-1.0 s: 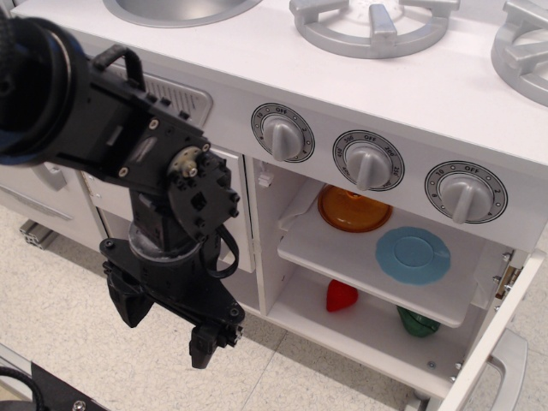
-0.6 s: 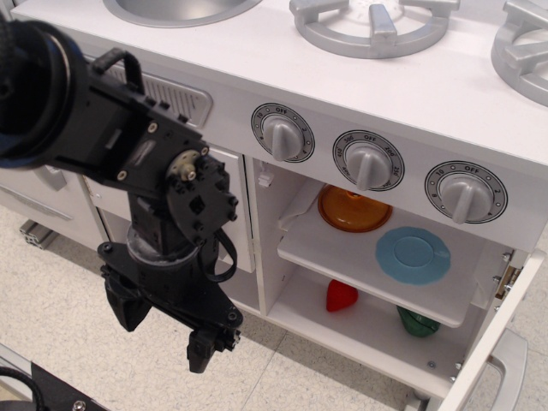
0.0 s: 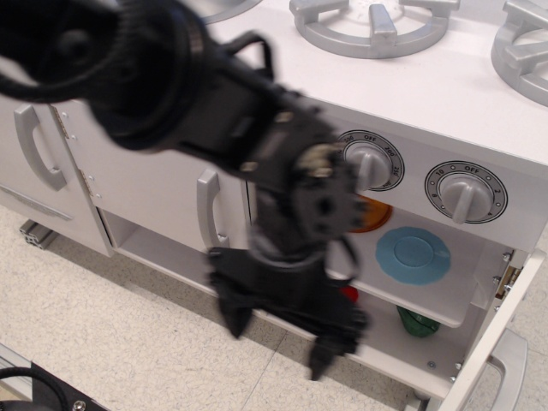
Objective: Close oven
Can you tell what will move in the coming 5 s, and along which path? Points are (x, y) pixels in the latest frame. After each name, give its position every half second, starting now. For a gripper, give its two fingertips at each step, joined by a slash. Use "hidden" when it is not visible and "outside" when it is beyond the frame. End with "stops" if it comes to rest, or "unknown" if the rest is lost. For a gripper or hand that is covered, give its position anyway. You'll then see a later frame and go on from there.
white oven door with window: (488, 385) (488, 385) (483, 388) (462, 394) (407, 394) (401, 390) (401, 390) (393, 386) (381, 378) (361, 348) (369, 323)
black two-finger gripper: (236, 337)/(315, 378) (328, 351)/(417, 387) (378, 394)/(472, 409) (366, 403)/(456, 409) (293, 362)/(370, 402) (261, 322)/(342, 358) (279, 386)/(367, 396) (280, 409)/(368, 409) (270, 405)/(353, 409) (263, 339)/(334, 363) (266, 307)/(335, 325)

